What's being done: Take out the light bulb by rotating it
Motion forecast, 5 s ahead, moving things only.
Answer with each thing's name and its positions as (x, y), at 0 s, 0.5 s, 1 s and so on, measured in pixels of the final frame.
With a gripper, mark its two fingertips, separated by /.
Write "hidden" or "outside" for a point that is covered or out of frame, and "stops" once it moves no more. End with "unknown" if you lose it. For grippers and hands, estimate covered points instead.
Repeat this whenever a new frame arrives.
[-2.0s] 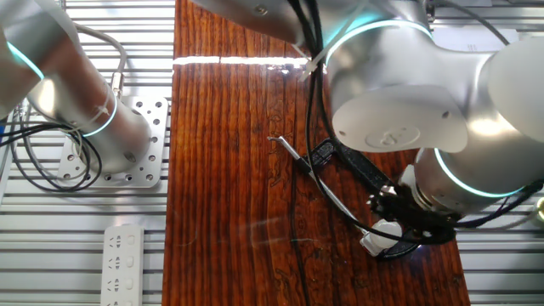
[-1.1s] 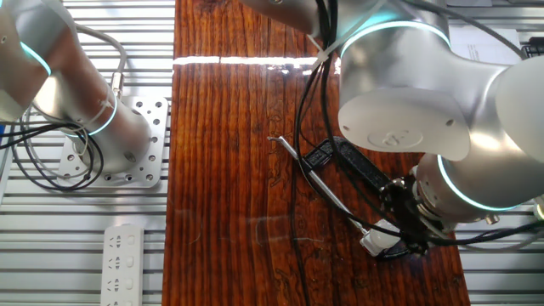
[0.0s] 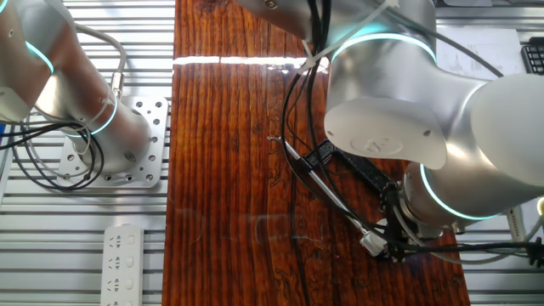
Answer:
gripper: (385, 213)/(389, 245) (386, 220)/(389, 242) (386, 221)/(390, 243) (384, 216)/(390, 247) (384, 218)/(390, 246) (384, 218)/(390, 246) (384, 218)/(390, 246) (384, 218)/(390, 246) (383, 221)/(388, 244) (379, 222)/(390, 244) (377, 224)/(393, 243)

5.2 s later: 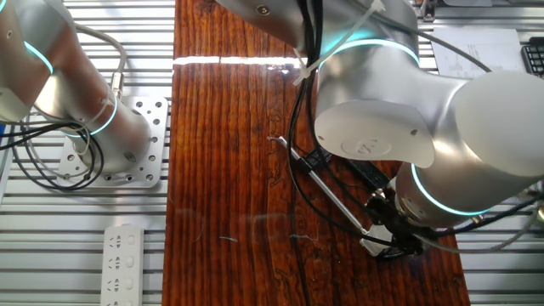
gripper: (377, 224)/(393, 242) (375, 226)/(395, 241) (374, 227)/(396, 239) (374, 229)/(397, 238) (373, 231)/(397, 236) (373, 232)/(397, 234) (374, 234)/(397, 232) (374, 235)/(397, 230) (375, 234)/(396, 226) stops

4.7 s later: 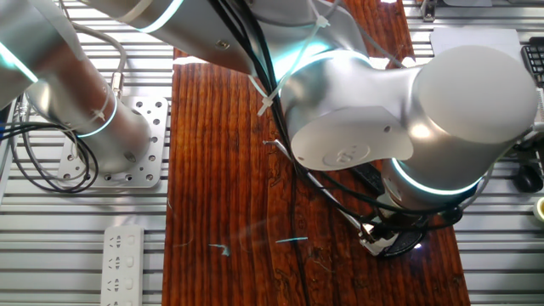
gripper: (376, 235)/(395, 224) (377, 236)/(394, 223) (378, 237)/(394, 222) (379, 238)/(393, 221) (381, 239)/(392, 220) (382, 240)/(390, 219) (384, 240)/(390, 218) (388, 239)/(394, 217) (389, 238)/(395, 217) (391, 240)/(398, 213) (394, 238)/(406, 210)

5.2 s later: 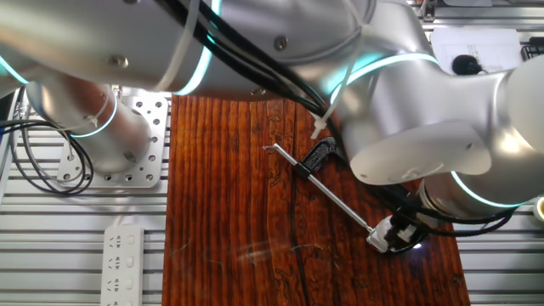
gripper: (394, 236)/(410, 211) (391, 230)/(418, 216) (389, 222)/(422, 224) (390, 217)/(421, 234) (390, 215)/(414, 239) (384, 216)/(403, 241) (386, 219)/(402, 238) (385, 220)/(402, 237) (384, 221)/(403, 237) stops

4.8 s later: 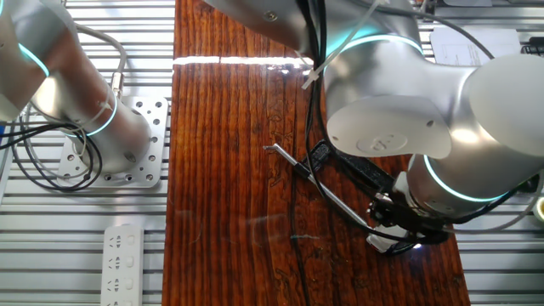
gripper: (382, 224)/(404, 234) (382, 226)/(405, 232) (382, 229)/(405, 229) (383, 232)/(405, 226) (385, 234)/(403, 222) (386, 235)/(403, 221) (389, 236)/(403, 220) (394, 235)/(405, 217) (396, 232)/(407, 213) stops

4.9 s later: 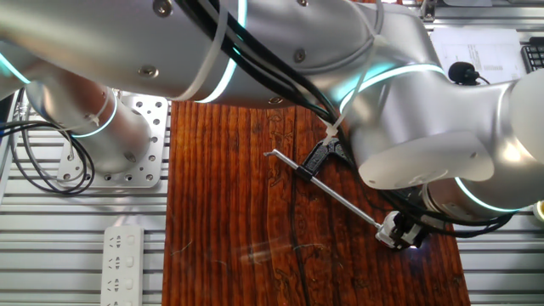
gripper: (397, 232)/(408, 213) (397, 232)/(407, 213) (398, 232)/(408, 212) (396, 233)/(411, 210) (403, 225)/(418, 212) (406, 220)/(427, 214) (411, 223)/(434, 225) (411, 224)/(432, 233) (393, 215)/(422, 232) (392, 215)/(421, 234) (390, 215)/(418, 234)

